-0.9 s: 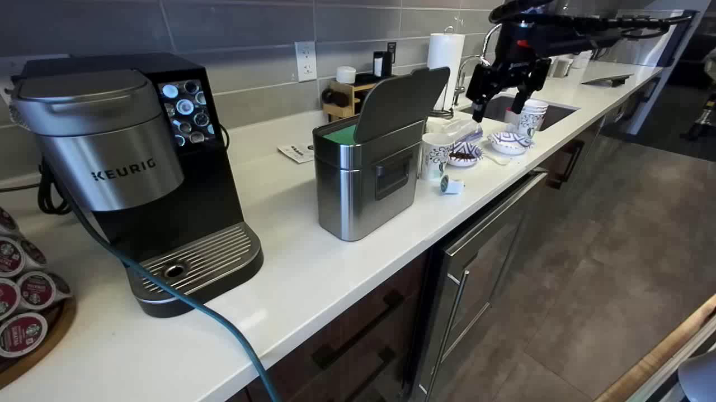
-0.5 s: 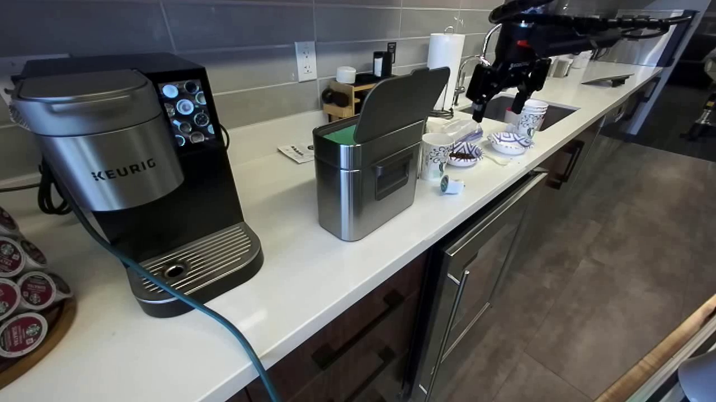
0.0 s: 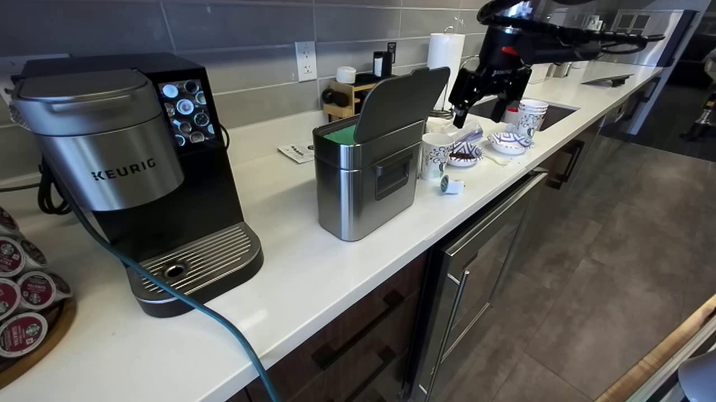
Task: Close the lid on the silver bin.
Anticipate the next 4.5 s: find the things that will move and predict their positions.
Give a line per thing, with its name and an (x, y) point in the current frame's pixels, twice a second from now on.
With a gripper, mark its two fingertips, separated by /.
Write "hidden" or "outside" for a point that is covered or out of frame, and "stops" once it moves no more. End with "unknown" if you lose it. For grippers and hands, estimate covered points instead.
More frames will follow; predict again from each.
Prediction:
silver bin lid: (401, 104) (401, 104) (399, 104) (397, 104) (394, 103) (389, 102) (369, 124) stops
gripper: (493, 120)/(459, 126) (485, 124)/(449, 125) (494, 118)/(466, 129) (478, 102)/(454, 116) (457, 90)/(431, 98) (444, 85)/(419, 93) (442, 86)/(418, 92) (436, 82)/(411, 84) (456, 73)/(425, 72) (475, 57)/(445, 67)

